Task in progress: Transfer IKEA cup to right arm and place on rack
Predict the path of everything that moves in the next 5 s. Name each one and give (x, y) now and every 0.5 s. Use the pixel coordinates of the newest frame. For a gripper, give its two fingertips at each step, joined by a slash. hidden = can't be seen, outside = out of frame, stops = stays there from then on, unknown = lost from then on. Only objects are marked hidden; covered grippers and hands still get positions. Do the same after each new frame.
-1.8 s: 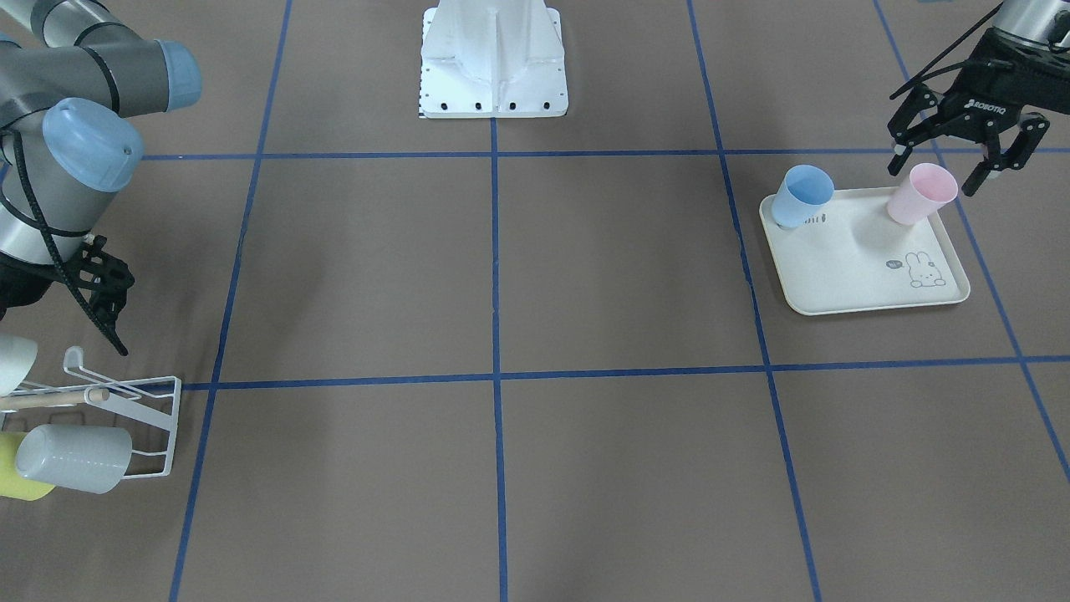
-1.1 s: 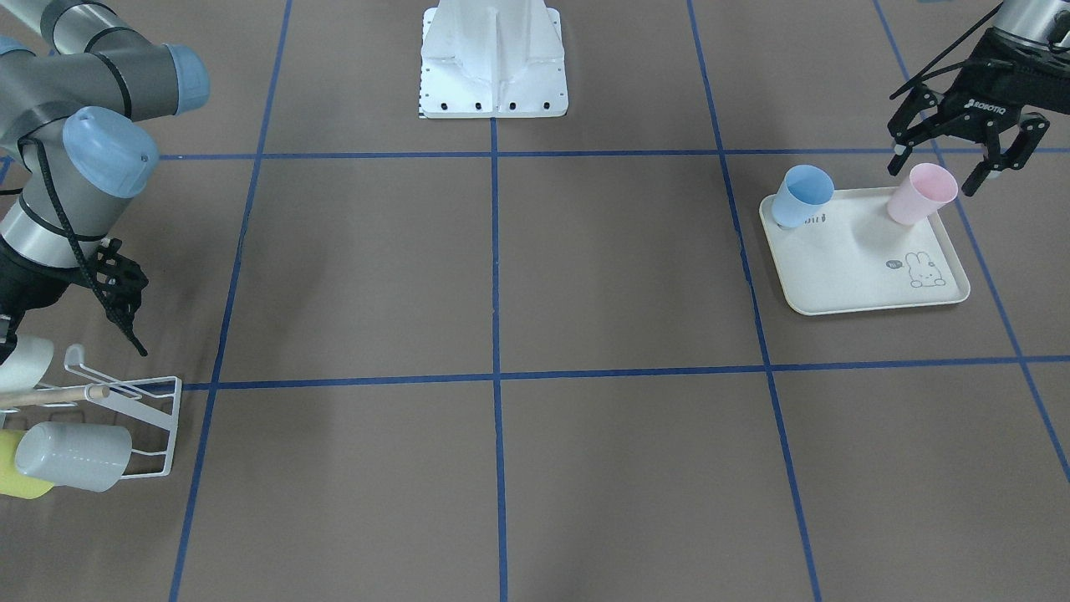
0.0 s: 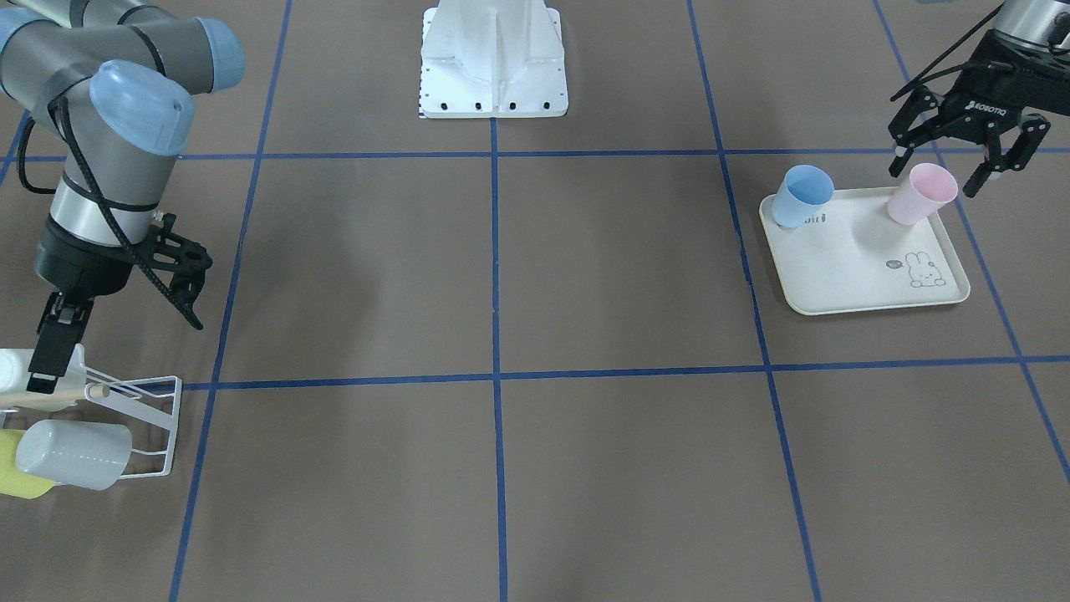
pink cup: (921, 194) (921, 194) (921, 194) (921, 194) (920, 193) (919, 193) (916, 191) (893, 176) (871, 160) (829, 149) (736, 150)
robot's left gripper: (965, 194)/(895, 175) (968, 197)/(899, 181) (998, 188)/(930, 176) (1014, 192)/(952, 180) (1000, 195)/(940, 181) (977, 196)/(936, 186) (951, 193)/(950, 193) (942, 191)/(941, 190) (932, 167)/(930, 167) (875, 143)/(874, 142) (751, 120)/(750, 119)
robot's right gripper: (61, 335)/(43, 387) (220, 272)/(181, 318) (377, 195)/(328, 234) (416, 173)/(367, 211) (418, 171)/(370, 210) (420, 168)/(373, 207) (422, 168)/(375, 206) (438, 165)/(393, 205) (483, 160)/(444, 202) (520, 159)/(488, 202) (532, 163)/(505, 209)

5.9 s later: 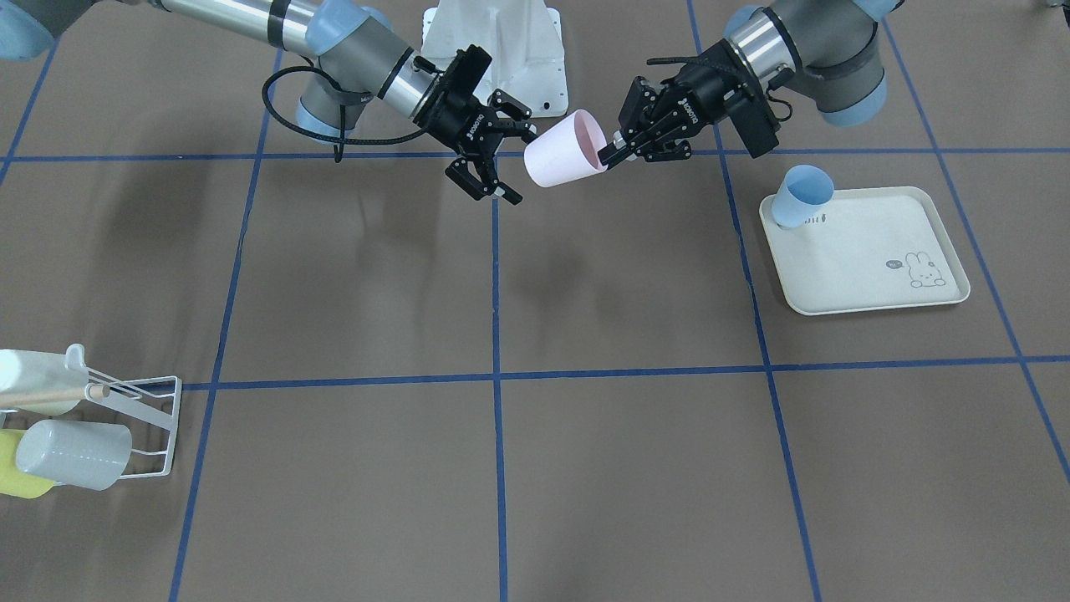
pink cup: (565, 150) (556, 147) (547, 144) (542, 144) (544, 149) (545, 154) (542, 158) (531, 175) (491, 227) (378, 242) (250, 249)
robot's left gripper: (604, 161)/(603, 160) (595, 161)/(594, 160) (579, 151)/(579, 150) (577, 154)/(576, 153) (578, 160)/(578, 159) (579, 161)/(578, 161) (581, 163)/(575, 156) (649, 196)/(612, 159) (791, 224)/(747, 190) (954, 219)/(897, 189) (1047, 224)/(981, 197)
robot's right gripper: (545, 152)/(520, 198) (542, 155)/(521, 199) (542, 152)/(522, 195) (543, 149)/(523, 191) (543, 148)/(524, 190) (545, 155)/(530, 187) (545, 156)/(530, 187) (532, 172)/(516, 203) (490, 227)/(468, 253) (427, 252)/(402, 274) (280, 246)/(256, 266)

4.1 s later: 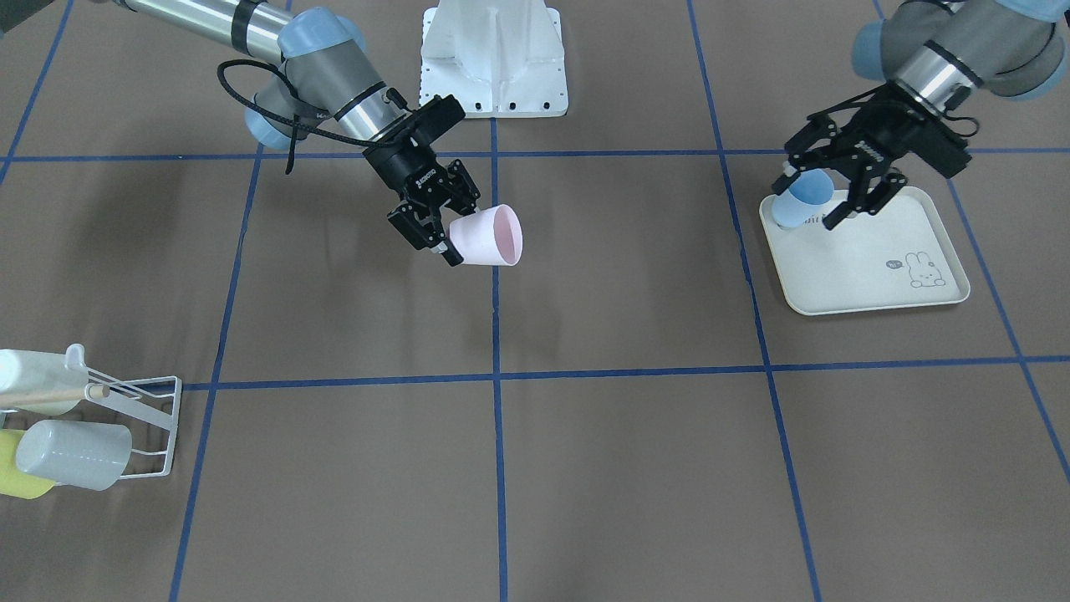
pink cup: (485, 236) (357, 243) (229, 250) (127, 268) (59, 298) (59, 332) (54, 341) (67, 350) (84, 358) (97, 364) (97, 363)
robot's left gripper: (820, 225)/(774, 192) (973, 219)/(914, 189) (1054, 224)/(988, 197) (1061, 216)/(996, 188) stops
robot's right gripper: (482, 236)/(460, 261) (408, 252)/(384, 273) (248, 244)/(225, 265) (64, 236)/(50, 267) (23, 272)/(17, 309) (26, 307)/(23, 345) (22, 315)/(19, 354) (23, 320)/(21, 359) (41, 327)/(39, 377) (70, 329)/(68, 378) (151, 297)/(138, 342)

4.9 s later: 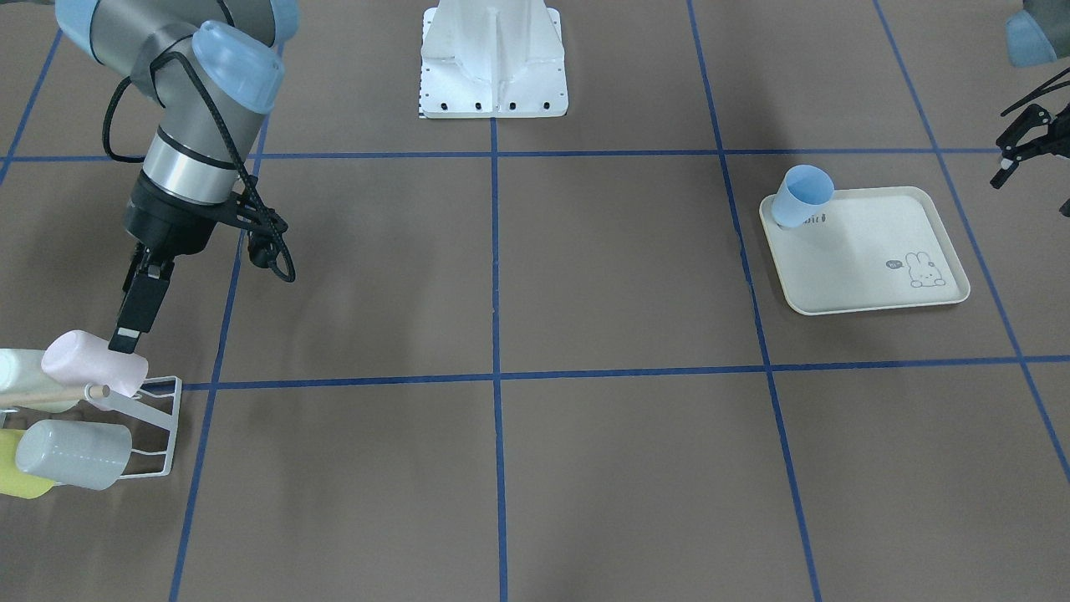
robot's left gripper: (1060, 214)/(996, 188) (1035, 216)/(976, 192) (937, 220)/(886, 199) (876, 209)/(829, 191) (873, 214)/(828, 203) (852, 215)/(829, 209) (844, 211)/(822, 205) (836, 209)/(825, 206) stops
robot's right gripper: (135, 302)/(124, 347) (275, 275)/(243, 313) (409, 227)/(364, 261) (440, 204)/(398, 239) stops

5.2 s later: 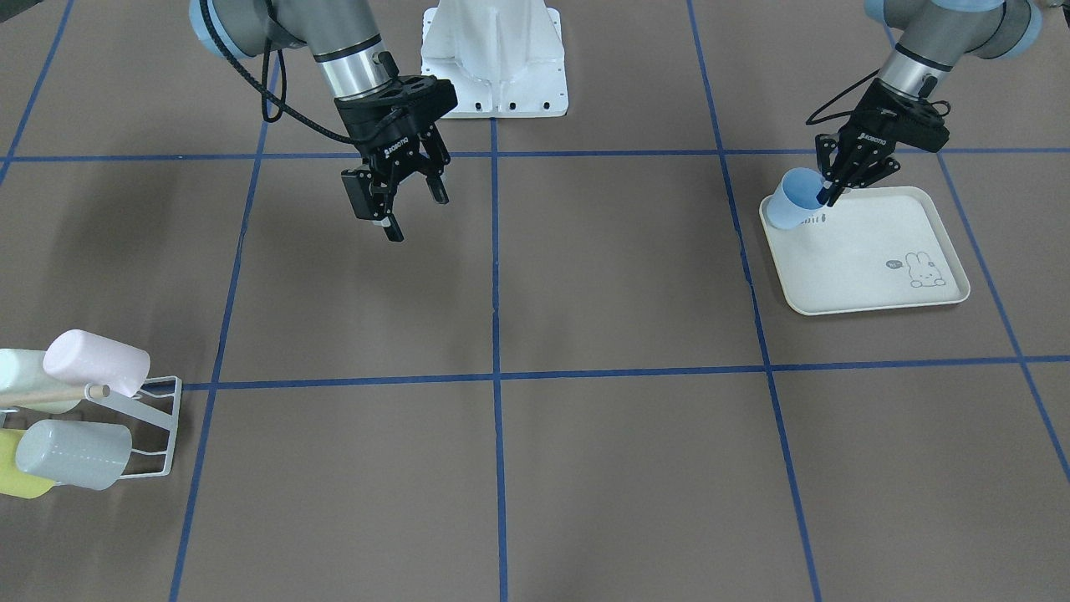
blue cup: (796, 199) (798, 174) (754, 146) (678, 117) (601, 124) (538, 134) (532, 141) (534, 151) stops
robot's left gripper: (826, 205)/(820, 203) (825, 195)/(824, 194) (809, 146)/(808, 145) (715, 131)/(714, 130) (628, 133)/(627, 132) (567, 146)/(566, 145) (563, 153)/(562, 153) (566, 163)/(565, 162) (565, 164)/(564, 163) (564, 162)/(563, 162) (567, 161)/(559, 155)
robot's right gripper: (440, 204)/(399, 238) (445, 201)/(404, 236) (480, 194)/(446, 232) (511, 180)/(486, 222) (521, 158)/(499, 203) (533, 147)/(512, 193) (534, 145)/(513, 191) (535, 145)/(514, 190) (536, 147)/(517, 188) stops

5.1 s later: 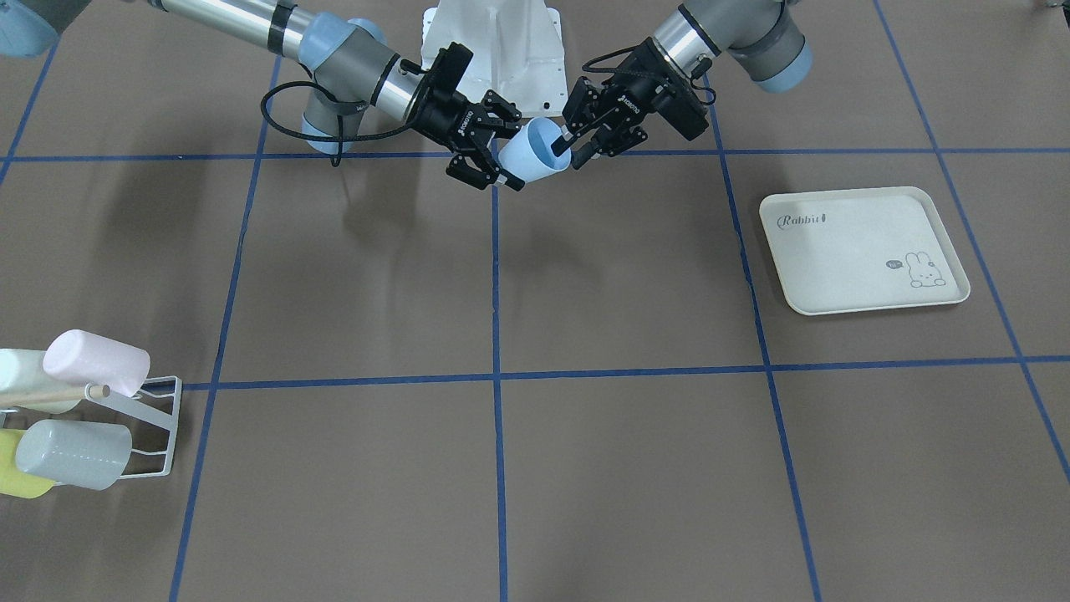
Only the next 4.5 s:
blue cup: (535, 150) (518, 179) (489, 210) (402, 243) (188, 271) (20, 293) hidden hidden hidden hidden
robot's left gripper: (571, 163)/(558, 154) (631, 181)/(588, 156) (739, 190)/(687, 172) (871, 200)/(809, 182) (993, 207)/(920, 189) (1004, 211)/(931, 192) stops
robot's right gripper: (538, 151)/(523, 184) (528, 167)/(513, 201) (494, 213)/(474, 247) (419, 235)/(395, 266) (205, 272)/(179, 300) outside outside outside outside outside

